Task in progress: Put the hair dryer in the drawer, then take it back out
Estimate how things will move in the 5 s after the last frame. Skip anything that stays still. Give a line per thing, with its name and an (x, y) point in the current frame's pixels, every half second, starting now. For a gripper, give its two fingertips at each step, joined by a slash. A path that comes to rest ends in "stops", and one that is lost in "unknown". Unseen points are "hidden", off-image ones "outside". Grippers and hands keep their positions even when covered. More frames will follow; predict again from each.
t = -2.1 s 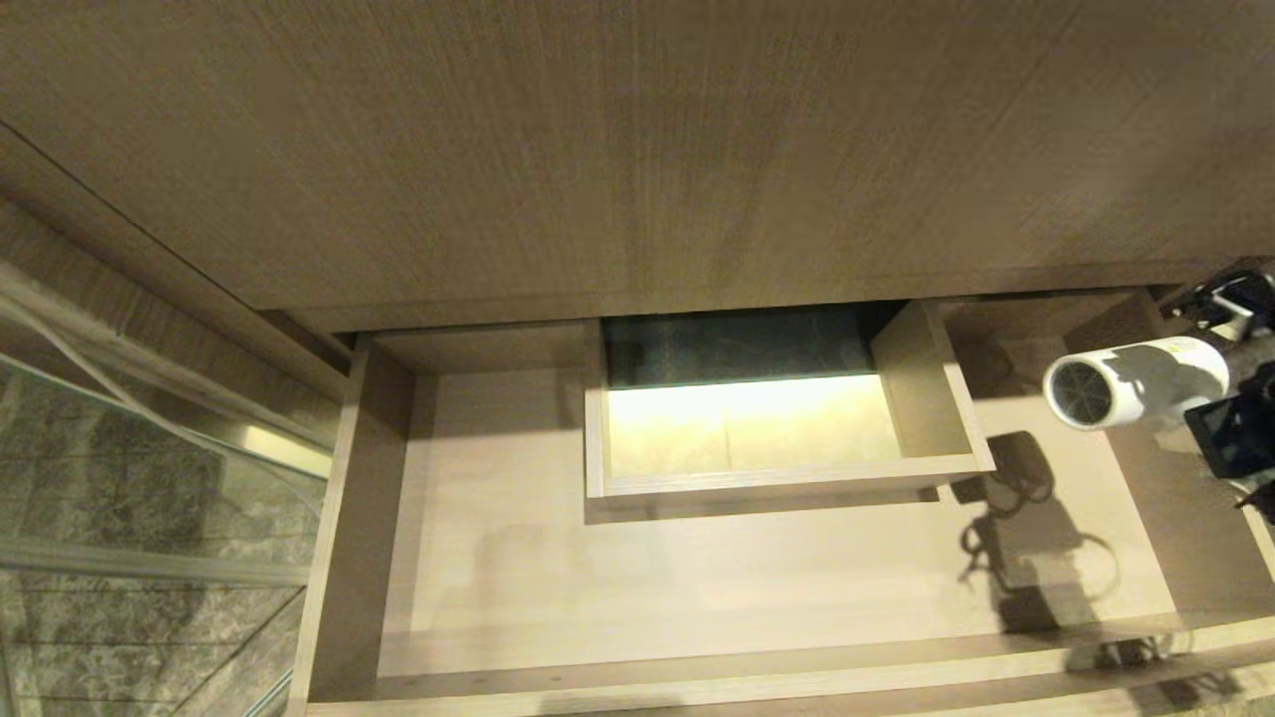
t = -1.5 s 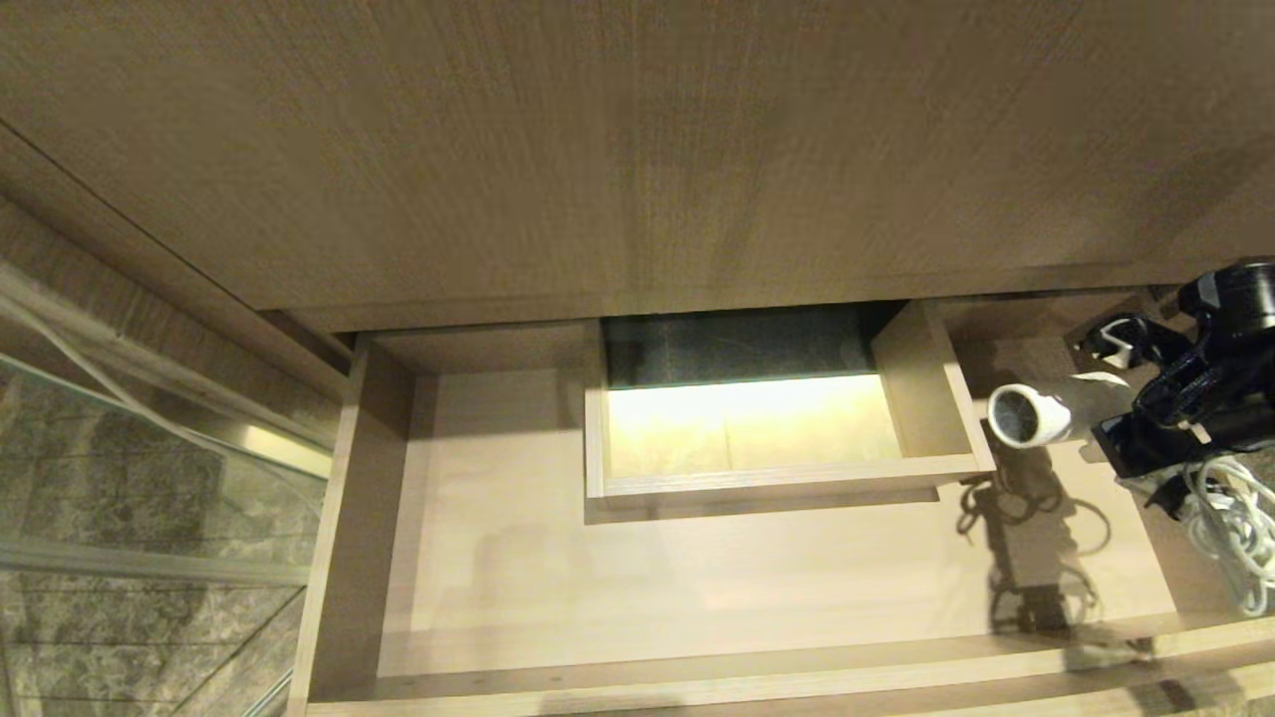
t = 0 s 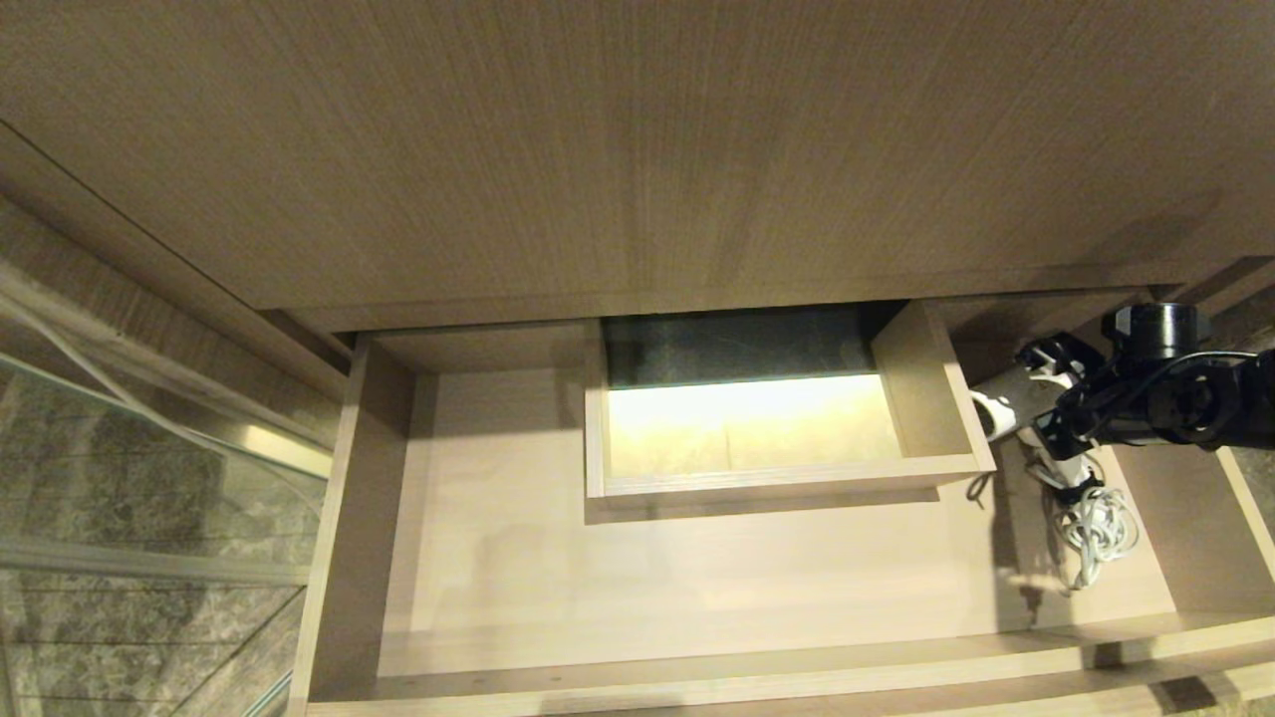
white hair dryer with coiled cord: (1040, 426) (1042, 428) (1042, 428) (1042, 428) (1042, 428) (1042, 428) (1042, 428) (1039, 423) (1022, 386) (982, 300) (964, 247)
light wooden drawer: (767, 508) (767, 508) (767, 508) (767, 508) (767, 508) (767, 508) (767, 508) (766, 502) (761, 459) (750, 350) (743, 277)
robot's right gripper: (1030, 420)/(1082, 396) (1060, 408)/(1134, 373) (1239, 415)/(1242, 413) outside outside outside outside outside (1273, 600)/outside (1248, 459)/(1252, 458) (1253, 449)/(1257, 448)

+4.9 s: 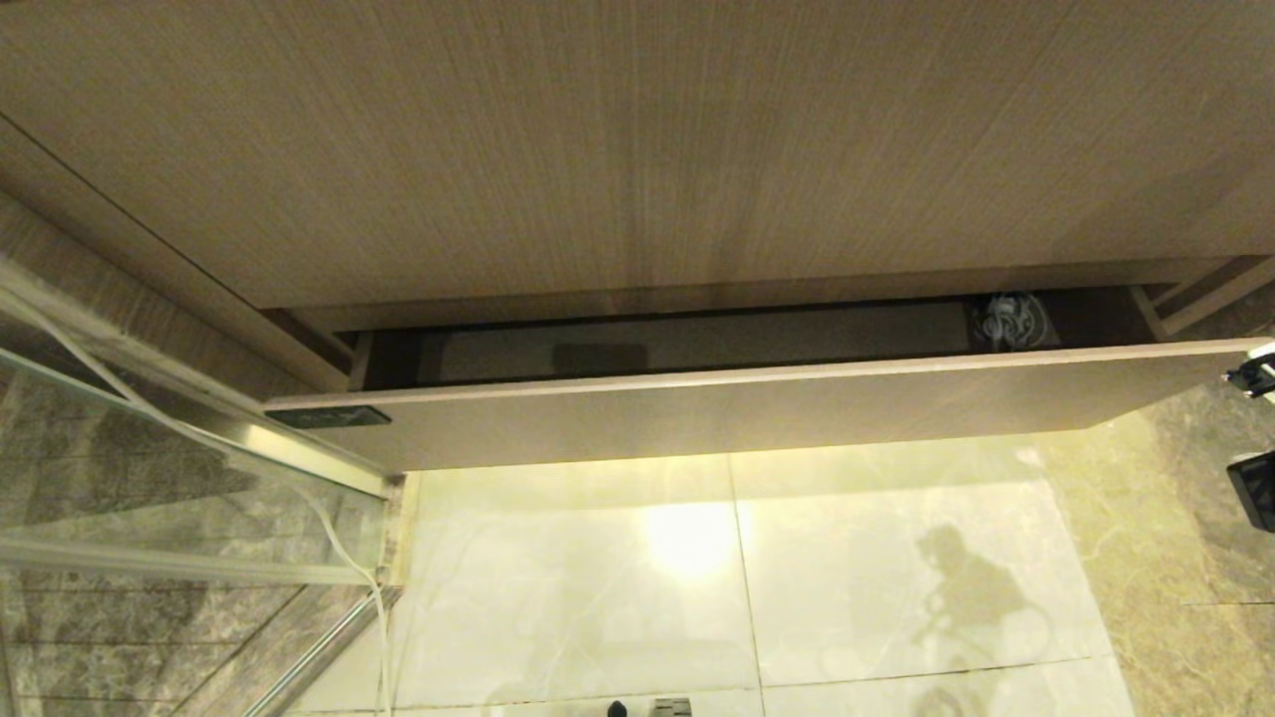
light wooden drawer: (743, 281) (740, 249) (739, 238) (739, 237) (739, 237) (739, 232) (738, 226) stops
robot's right gripper: (1254, 450)/(1258, 449) (1209, 396)/(1212, 395) (1149, 343)/(1152, 342) (1143, 324)/(1146, 323) (1142, 306)/(1145, 305) (1138, 293)/(1141, 292) (1128, 286)/(1131, 286) (1118, 316)/(1121, 315) (1114, 414)/(1116, 413) (1037, 482)/(1045, 444) (970, 496)/(980, 388)

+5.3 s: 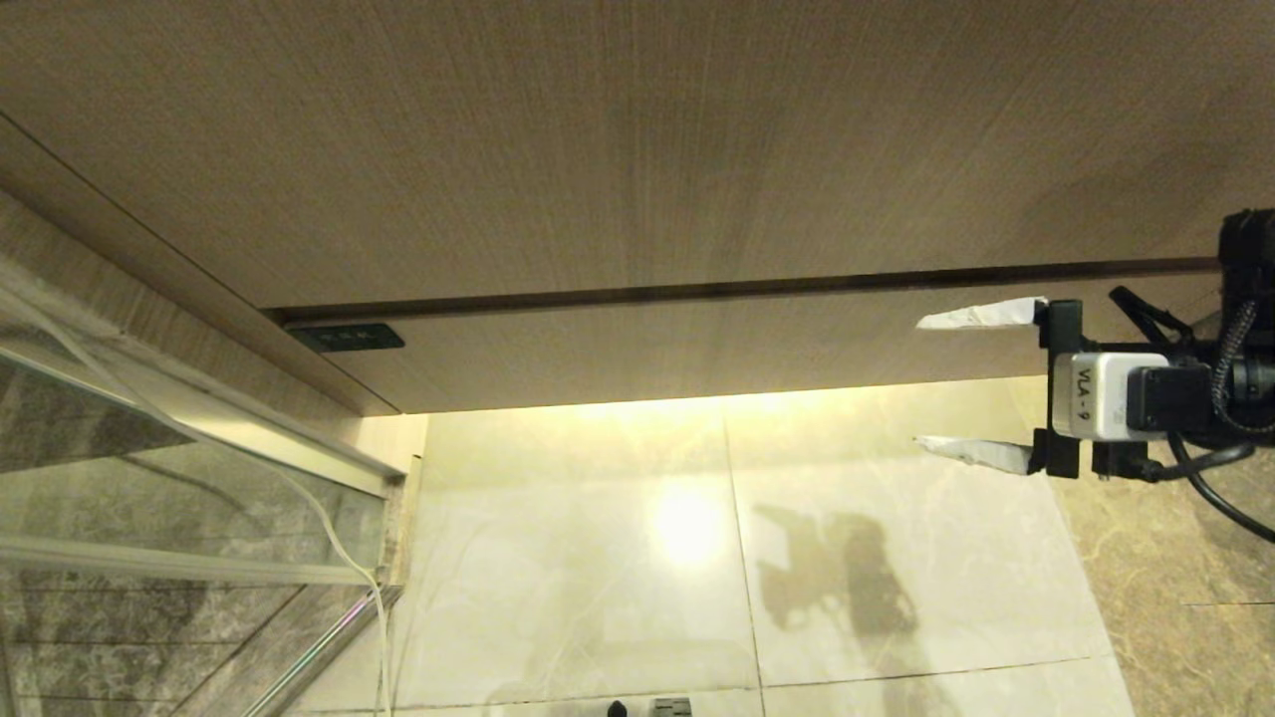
robot's right gripper: (918, 425)/(925, 311) (921, 459)/(903, 338) (917, 438)/(898, 319) (870, 405)/(867, 295) (847, 377)/(858, 271) (844, 375)/(857, 269) (837, 366)/(856, 262) (836, 379)/(853, 276) (822, 365)/(844, 266) (820, 374)/(842, 281) (835, 406)/(857, 317)

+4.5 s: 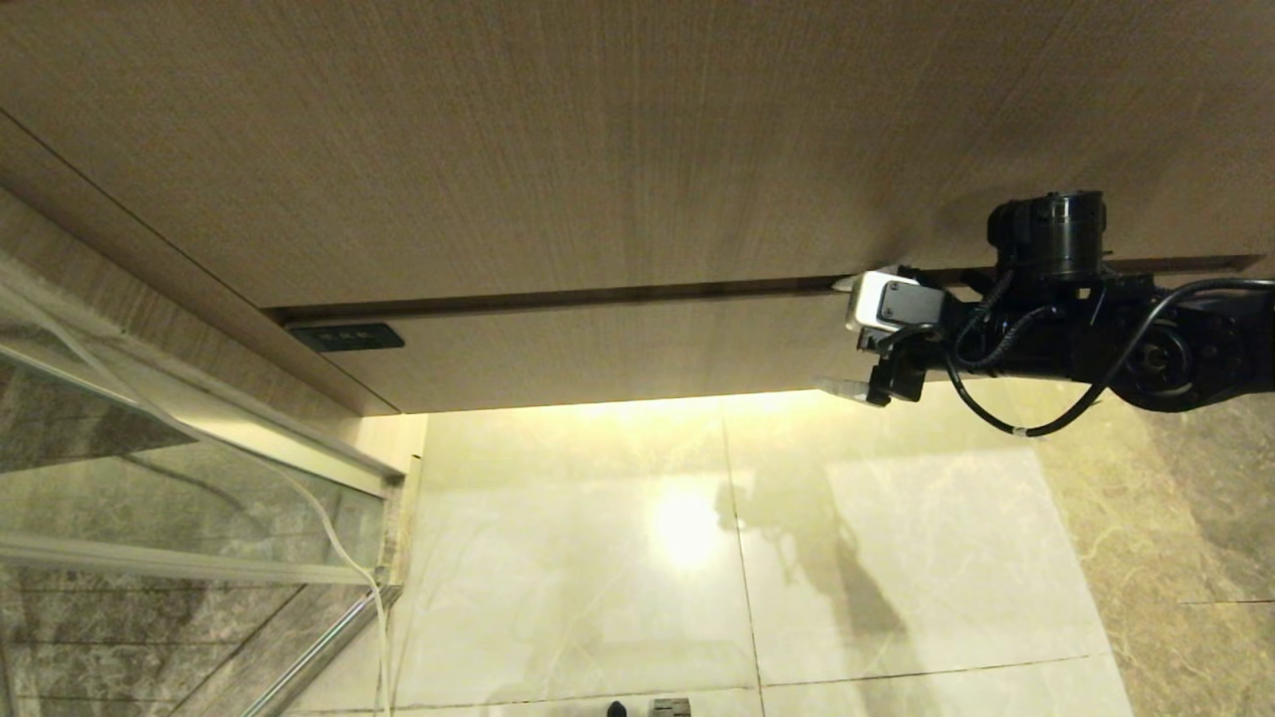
light wooden drawer: (737, 221) (737, 221) (737, 221) (737, 221) (737, 221) (737, 221) (737, 221) (737, 221) (737, 221) (737, 225) (741, 261)
robot's right gripper: (820, 377)/(842, 283) (834, 404)/(857, 315) (842, 402)/(865, 310) (838, 403)/(860, 300) (828, 396)/(850, 290) (815, 387)/(840, 284) (809, 382)/(835, 281) (803, 363)/(834, 264) (798, 361)/(828, 265) (806, 390)/(829, 298) (828, 429)/(844, 339)

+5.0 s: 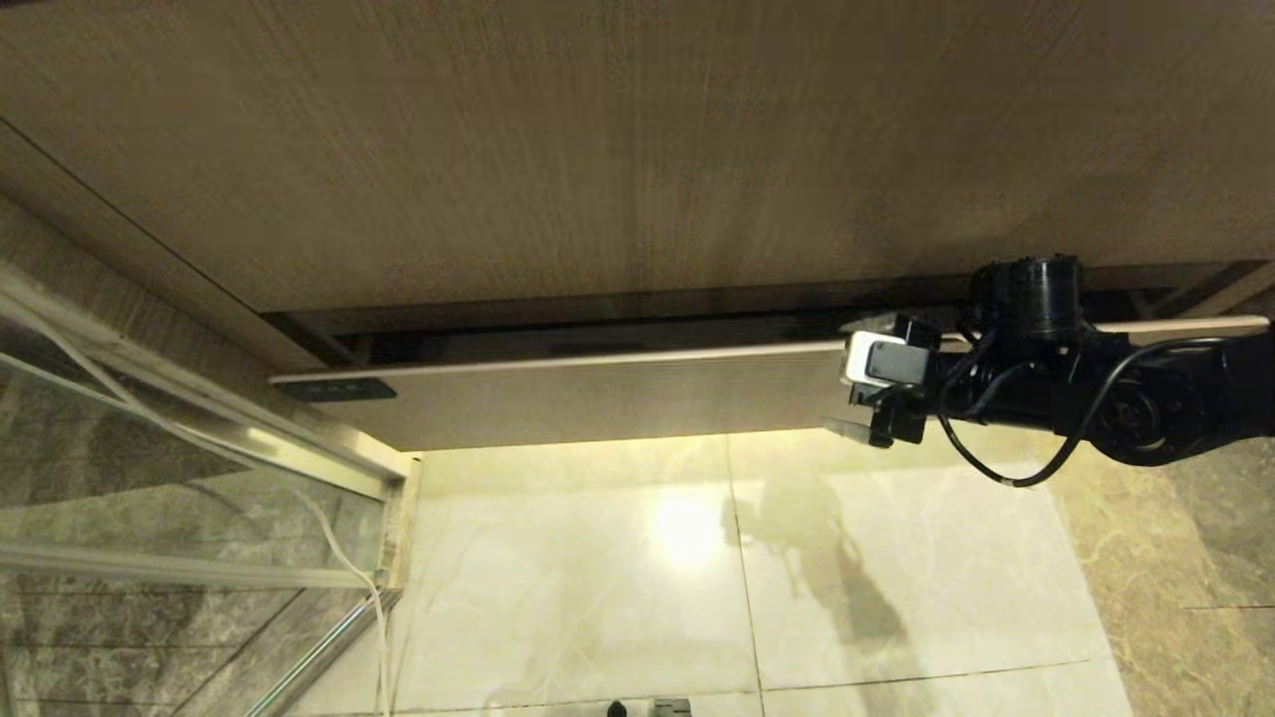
white hair dryer with coiled cord: hidden hidden (988, 315) (1004, 346) (1015, 367) (1019, 378) (1024, 390) stops
light wooden drawer: (741, 261) (744, 295) (751, 358) (755, 406) (758, 439) (760, 454) (761, 468) stops
robot's right gripper: (828, 429)/(844, 339) (842, 456)/(853, 361) (896, 522)/(898, 414) (970, 564)/(975, 441) (1084, 577)/(1112, 453) (1143, 460)/(1146, 456) (1125, 383)/(1127, 381) (1115, 385)/(1117, 384) (1083, 418)/(1120, 393) (1043, 420)/(1105, 389) (1009, 413)/(1077, 380)

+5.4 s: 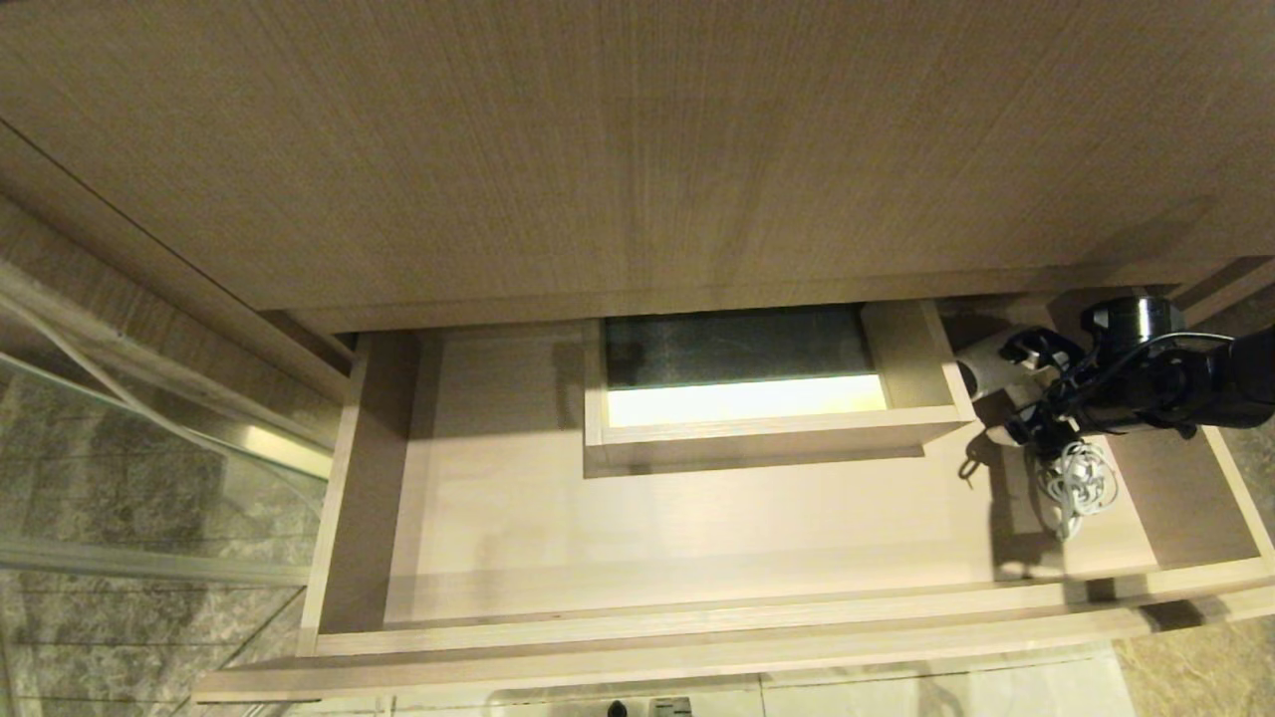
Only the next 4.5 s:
white hair dryer with coiled cord: (1024, 390) (1026, 389) (1027, 387) (1044, 389) (1069, 387) (1110, 356) (1183, 331) (1236, 351) (1257, 326) (1267, 294)
robot's right gripper: (996, 420)/(1065, 387) (999, 425)/(1052, 399) (1012, 416)/(1041, 401) (1038, 400)/(1062, 381) (1068, 388)/(1090, 371) (1129, 355)/(1158, 335) (1273, 330)/outside outside outside outside

